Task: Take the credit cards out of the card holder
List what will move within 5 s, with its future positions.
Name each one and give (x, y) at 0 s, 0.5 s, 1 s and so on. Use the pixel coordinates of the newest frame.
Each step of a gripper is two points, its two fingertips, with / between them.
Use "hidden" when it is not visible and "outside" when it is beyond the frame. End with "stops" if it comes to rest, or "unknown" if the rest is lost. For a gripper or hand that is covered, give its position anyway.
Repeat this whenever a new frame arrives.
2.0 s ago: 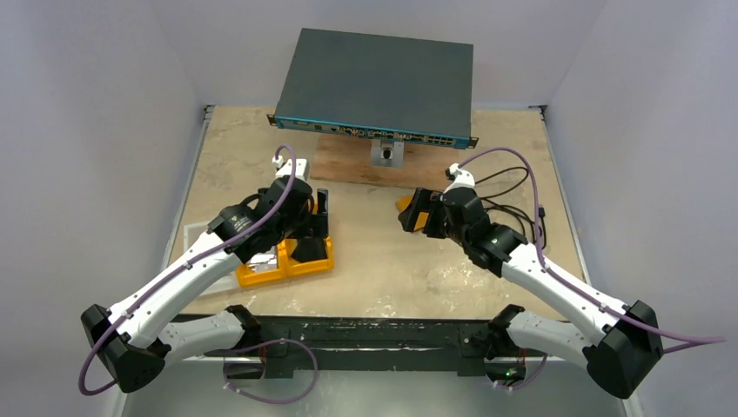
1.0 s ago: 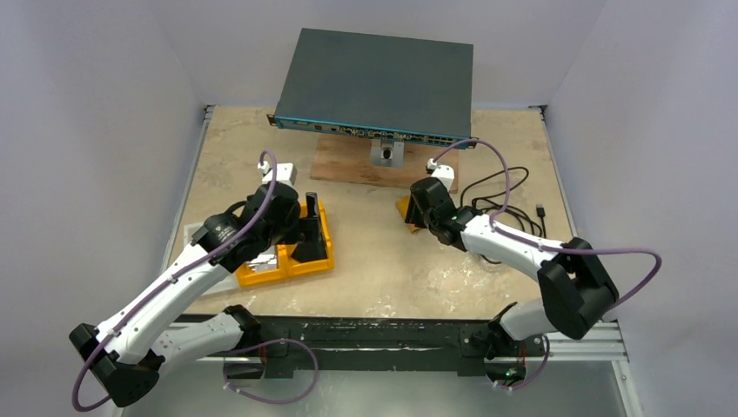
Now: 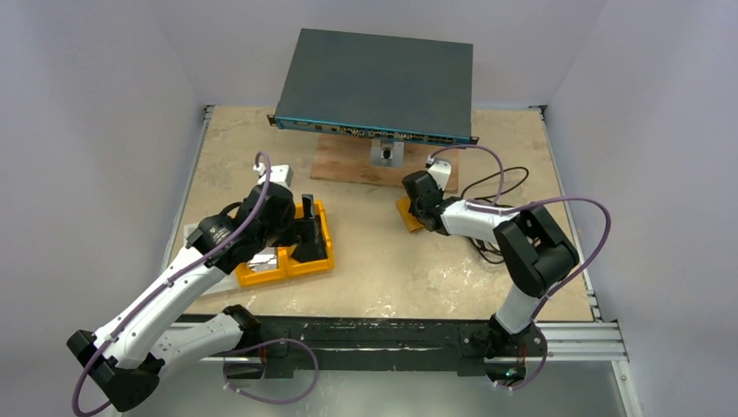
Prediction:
orange card holder: (414, 212) (405, 244) (407, 253) (407, 254) (398, 260) (388, 265) (379, 269) (371, 276) (371, 281) (376, 282) (378, 283)
robot's left gripper: (279, 230)/(316, 229) (287, 237)/(323, 236) (290, 243)/(325, 241) (294, 246)/(329, 244) (297, 248)/(331, 245) (326, 254)/(350, 250) (354, 265)/(368, 264) (338, 262)/(356, 261) (332, 268)/(349, 267) (344, 275)/(352, 274) (359, 282)/(362, 282)
robot's right gripper: (418, 204)/(424, 205) (406, 230)/(408, 231) (411, 242)/(419, 242) (405, 244)/(414, 244) (410, 246)/(413, 246) (392, 259)/(395, 259) (391, 256)/(393, 256) (382, 270)/(384, 270) (382, 267)/(385, 267) (423, 281)/(425, 281) (417, 284)/(420, 284)

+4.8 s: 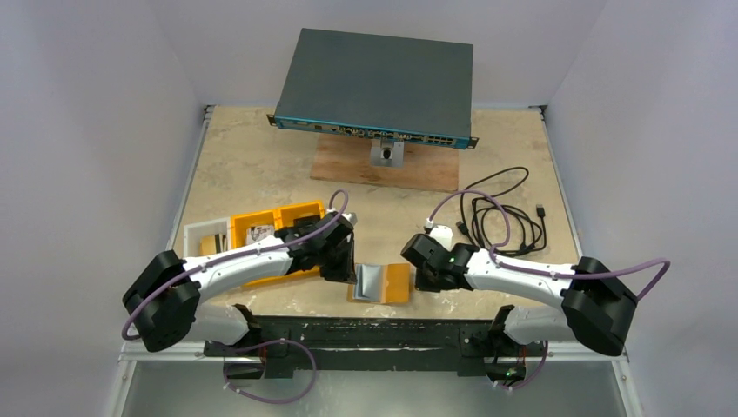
robot's left gripper: (353, 281)/(356, 281) (370, 281)/(373, 281) (389, 278)/(393, 279) (396, 278)/(412, 278) (396, 276)/(409, 275) (398, 274)/(403, 273) (395, 274)/(400, 273) (368, 264)/(373, 264) (357, 275)/(359, 275) (359, 278)/(360, 278) (363, 277)/(363, 277)
robot's right gripper: (420, 284)/(422, 285) (415, 283)/(418, 283) (411, 277)/(419, 278) (407, 261)/(412, 262) (410, 270)/(412, 270) (398, 273)/(400, 274) (402, 288)/(404, 288) (398, 288)/(400, 289) (382, 286)/(386, 287) (377, 284)/(382, 285) (376, 284)/(381, 286)

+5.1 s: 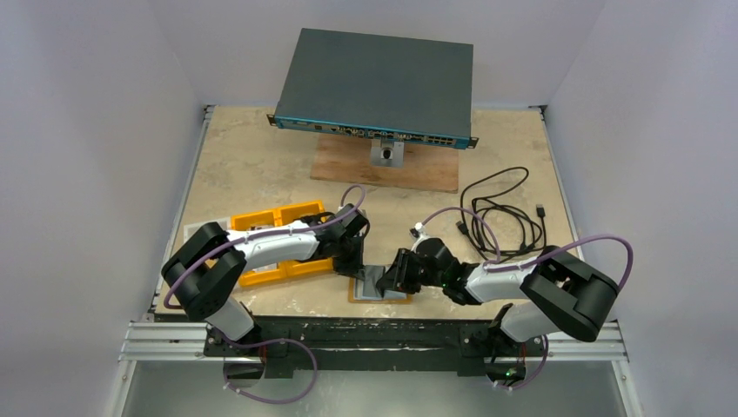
black credit card: (372, 282) (376, 282) (376, 282) (378, 282) (381, 281) (381, 280) (379, 280) (379, 280) (384, 278) (388, 278) (390, 278)
robot's right gripper: (376, 284)/(382, 286) (383, 281)/(387, 284) (382, 285)/(384, 287) (384, 286)/(384, 287) (391, 282)/(392, 283) (393, 282)/(396, 285) (389, 281)/(393, 284) (388, 281)/(391, 282) (391, 279)/(392, 279) (398, 279)/(399, 280) (400, 280)/(401, 280)

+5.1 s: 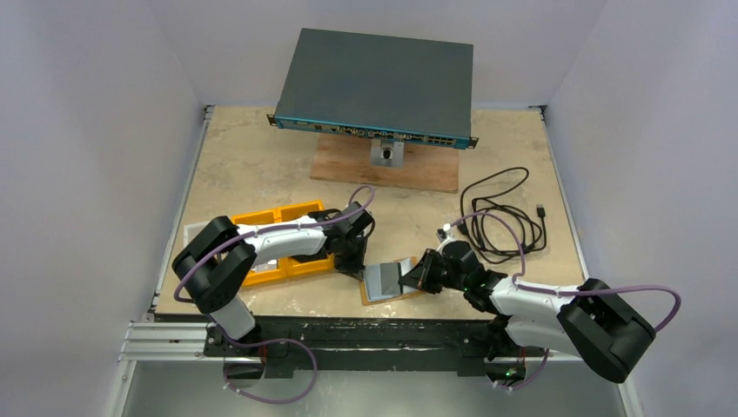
black credit card: (391, 278) (391, 278) (391, 278) (392, 278) (395, 278) (398, 277) (404, 276) (403, 263) (390, 245) (374, 231) (365, 230)
robot's left gripper: (362, 277)/(362, 277) (373, 271)/(375, 271) (381, 275)/(382, 275) (379, 274)/(380, 274) (378, 274)/(379, 274) (378, 274)/(379, 274) (378, 274)/(379, 274) (375, 270)/(378, 271) (351, 238)/(366, 237) (361, 238)/(371, 234) (368, 236)/(368, 236)
robot's right gripper: (400, 280)/(401, 281) (401, 280)/(402, 280) (401, 280)/(402, 280) (402, 279)/(403, 280) (401, 278)/(408, 281) (399, 278)/(401, 279) (410, 276)/(412, 276) (409, 263)/(410, 263) (394, 245)/(395, 245) (379, 230)/(380, 231) (380, 230)/(386, 234)

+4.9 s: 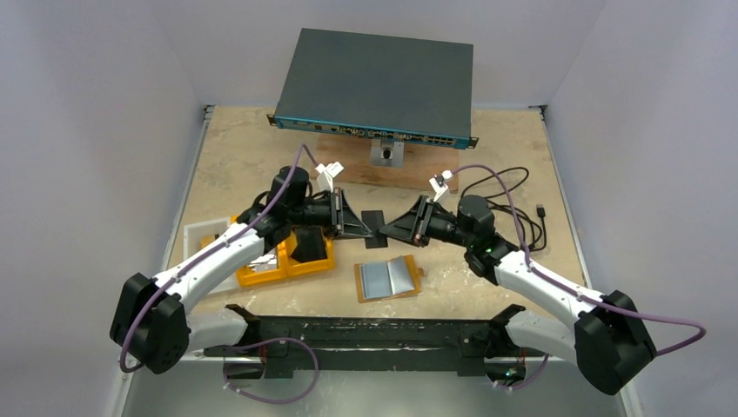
black credit card: (374, 229) (303, 234) (304, 237) (307, 240) (308, 243) (308, 244) hidden hidden hidden hidden hidden
robot's left gripper: (371, 234)/(372, 233) (314, 241)/(315, 241) (305, 245)/(306, 245) (311, 238)/(316, 237) (297, 239)/(310, 235) (306, 242)/(319, 239) (331, 253)/(343, 252) (345, 267)/(356, 266) (362, 275)/(367, 275) stops
robot's right gripper: (380, 229)/(383, 232) (382, 233)/(401, 239) (387, 235)/(408, 238) (390, 236)/(411, 239) (390, 240)/(413, 243) (371, 267)/(394, 264) (372, 277)/(392, 274) (374, 279)/(387, 277) (375, 282)/(379, 282) stops

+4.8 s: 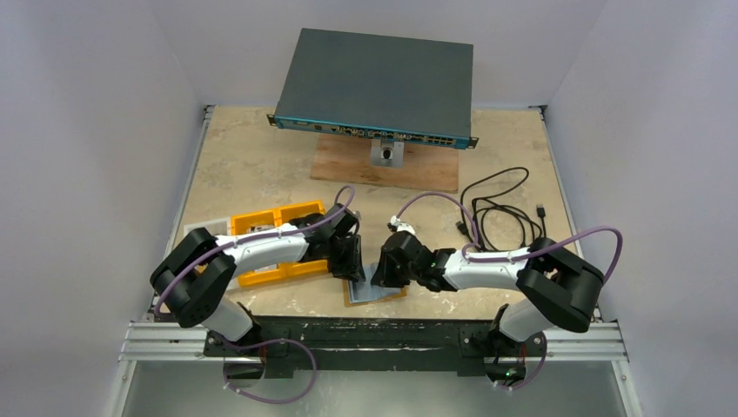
robot's left gripper: (358, 279)/(364, 278) (354, 279)/(361, 278) (361, 281)/(368, 280) (366, 281)/(367, 281) (365, 282)/(367, 281) (371, 280)/(378, 279) (384, 274)/(392, 272) (392, 274)/(406, 272) (399, 264)/(415, 262) (382, 251)/(400, 249) (351, 266)/(366, 264)
robot's right gripper: (373, 282)/(376, 282) (374, 282)/(376, 282) (374, 282)/(376, 282) (374, 282)/(379, 282) (382, 277)/(392, 277) (389, 276)/(400, 276) (395, 272)/(405, 272) (401, 269)/(412, 269) (402, 269)/(413, 270) (392, 267)/(402, 267) (374, 272)/(382, 271)

